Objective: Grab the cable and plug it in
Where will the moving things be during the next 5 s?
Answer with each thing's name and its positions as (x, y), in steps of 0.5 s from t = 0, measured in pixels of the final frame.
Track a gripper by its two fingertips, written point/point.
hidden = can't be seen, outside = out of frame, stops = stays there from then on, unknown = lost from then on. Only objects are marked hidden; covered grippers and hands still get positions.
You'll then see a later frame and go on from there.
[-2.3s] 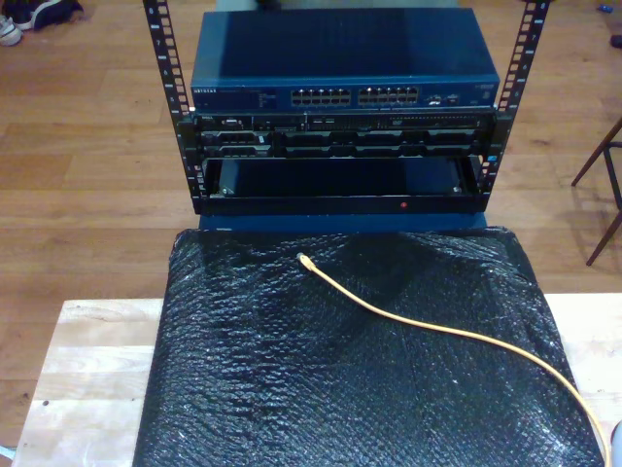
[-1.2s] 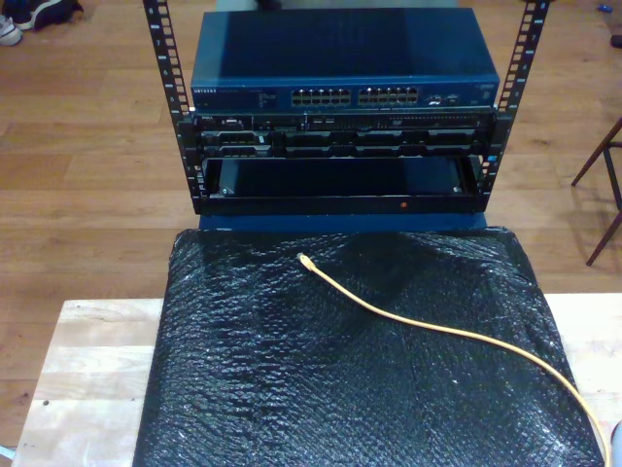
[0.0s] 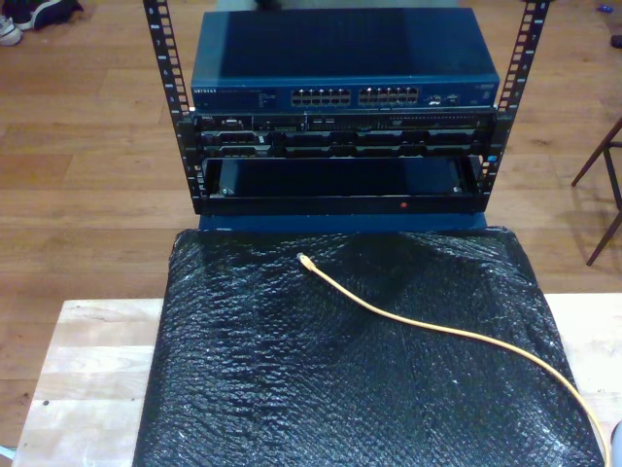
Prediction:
robot's left gripper: outside outside outside outside outside (39, 456)/outside (67, 437)/outside (78, 436)/outside (81, 435)/outside (94, 435)/outside (100, 444)/outside
robot's right gripper: outside outside outside outside outside outside outside outside outside (556, 275)/(570, 230) (452, 284)/(471, 240)

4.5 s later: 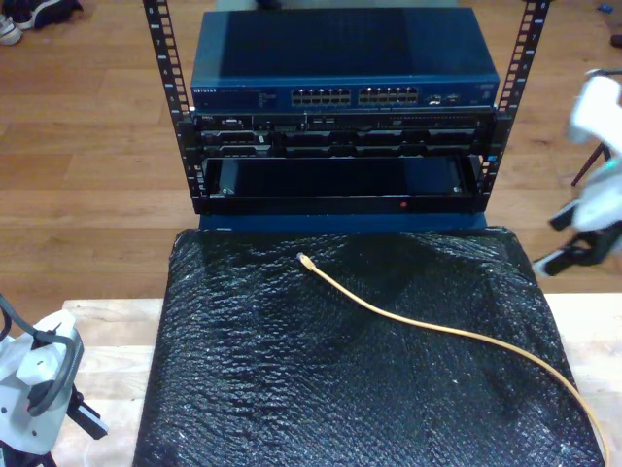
yellow ethernet cable: (472, 336) (472, 336) (472, 336) (472, 336) (472, 336) (472, 336) (472, 336) (472, 336) (472, 335) (475, 326) (482, 326)
robot's left gripper: (94, 435)/outside (100, 444)/outside (116, 435)/outside (118, 434)/outside (119, 436)/outside (119, 436)/outside (119, 436)/outside (119, 436)/outside (119, 436)/outside (119, 436)/outside (126, 437)/outside
robot's right gripper: (556, 275)/(570, 230) (452, 284)/(471, 240) (383, 283)/(407, 241) (351, 287)/(380, 244) (307, 290)/(341, 255) (303, 281)/(335, 249) (306, 275)/(330, 251) (313, 271)/(327, 255) (314, 268)/(324, 257) (321, 262)/(326, 256) (320, 257)/(323, 250)

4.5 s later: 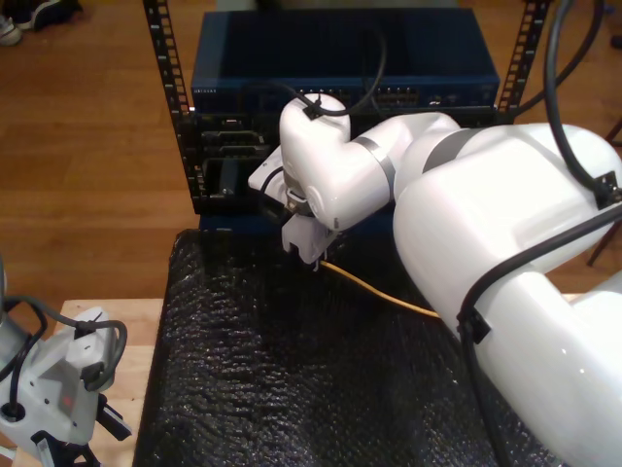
yellow ethernet cable: (475, 326) (482, 326) (489, 325) (496, 325) (496, 332) (492, 333) (490, 331) stops
robot's left gripper: (119, 436)/outside (126, 437)/outside (180, 400)/(169, 454) (261, 330)/(254, 379) (339, 307)/(331, 362) (359, 258)/(353, 317) (347, 246)/(343, 304) (346, 233)/(343, 291) (355, 232)/(351, 285) (351, 228)/(348, 270) (349, 230)/(347, 267)
robot's right gripper: (321, 262)/(326, 256) (320, 257)/(323, 250) (334, 272)/(335, 265) (383, 271)/(383, 263) (396, 281)/(396, 273) (389, 277)/(389, 269) (394, 266)/(394, 257) (389, 261)/(389, 252) (383, 263)/(383, 254) stops

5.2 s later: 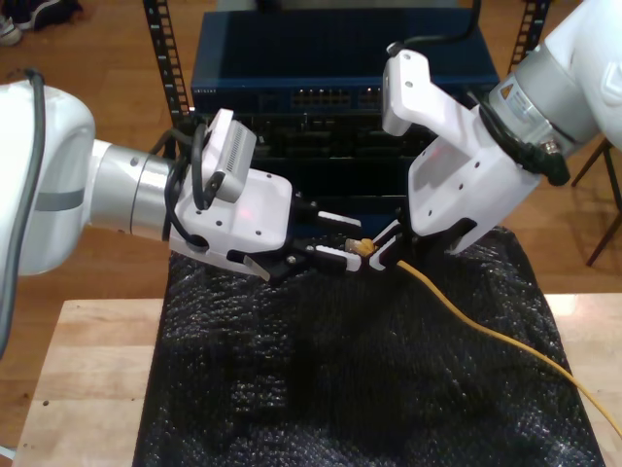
yellow ethernet cable: (485, 330) (485, 330) (485, 330) (485, 330) (485, 330) (485, 332) (485, 336) (476, 332) (474, 330) (469, 326) (463, 322)
robot's left gripper: (349, 234)/(348, 264) (352, 240)/(352, 256) (353, 244)/(353, 251) (353, 244)/(353, 259) (353, 248)/(353, 261) (354, 249)/(354, 256) (355, 255)/(355, 261) (339, 245)/(337, 249) (337, 238)/(334, 241) (317, 227)/(312, 229) (308, 217)/(303, 219)
robot's right gripper: (383, 261)/(383, 253) (383, 261)/(383, 253) (383, 261)/(383, 253) (384, 261)/(384, 252) (384, 261)/(384, 252) (384, 260)/(384, 252) (404, 263)/(390, 191) (413, 254)/(392, 174) (422, 245)/(403, 150) (404, 213)/(387, 113) (363, 238)/(345, 139)

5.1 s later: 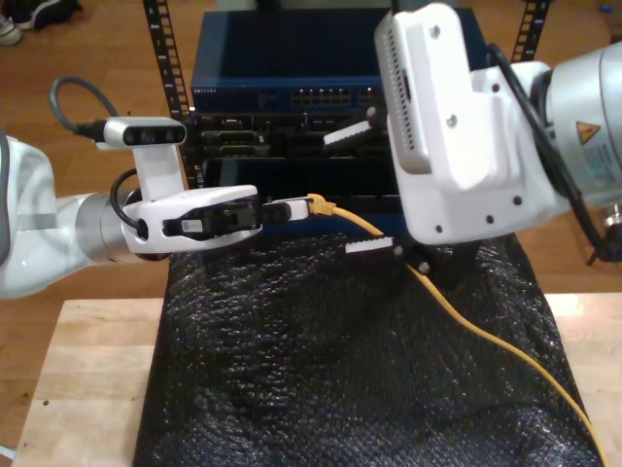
yellow ethernet cable: (462, 321) (453, 325) (449, 325) (455, 321) (461, 316) (456, 316) (459, 315) (465, 309) (464, 302) (457, 290) (491, 279)
robot's left gripper: (305, 217)/(300, 218) (296, 216)/(289, 217) (290, 219)/(282, 219) (290, 222)/(282, 222) (289, 223)/(282, 222) (289, 222)/(282, 222) (290, 223)/(283, 222) (291, 224)/(283, 223) (295, 228)/(240, 222) (307, 218)/(250, 212) (294, 189)/(244, 196)
robot's right gripper: (358, 243)/(339, 145) (331, 239)/(317, 153) (327, 231)/(316, 164) (324, 228)/(315, 170) (318, 223)/(312, 185) (316, 223)/(311, 191) (312, 226)/(307, 197) (310, 219)/(307, 206) (310, 220)/(307, 208) (308, 193)/(307, 181) (372, 153)/(374, 142)

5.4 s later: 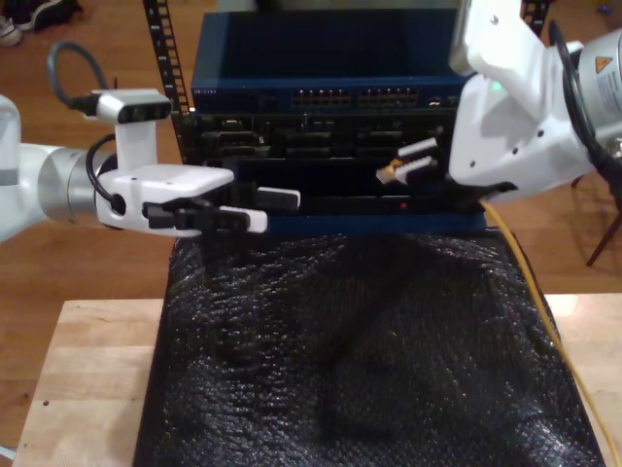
yellow ethernet cable: (525, 267) (558, 294) (561, 298) (562, 302) (563, 305) (557, 303) (552, 303) (548, 304) (547, 306) (540, 312) (524, 323)
robot's left gripper: (289, 208)/(257, 226) (233, 276)/(209, 313) (83, 322)/(46, 376) outside outside outside outside outside outside outside outside
robot's right gripper: (412, 176)/(414, 167) (458, 229)/(459, 222) (460, 234)/(462, 226) (460, 241)/(461, 234) (461, 246)/(462, 239) (462, 259)/(463, 251) (461, 269)/(462, 261) (460, 272)/(461, 265) (459, 274)/(460, 267) (458, 265)/(459, 258) (437, 254)/(438, 246)

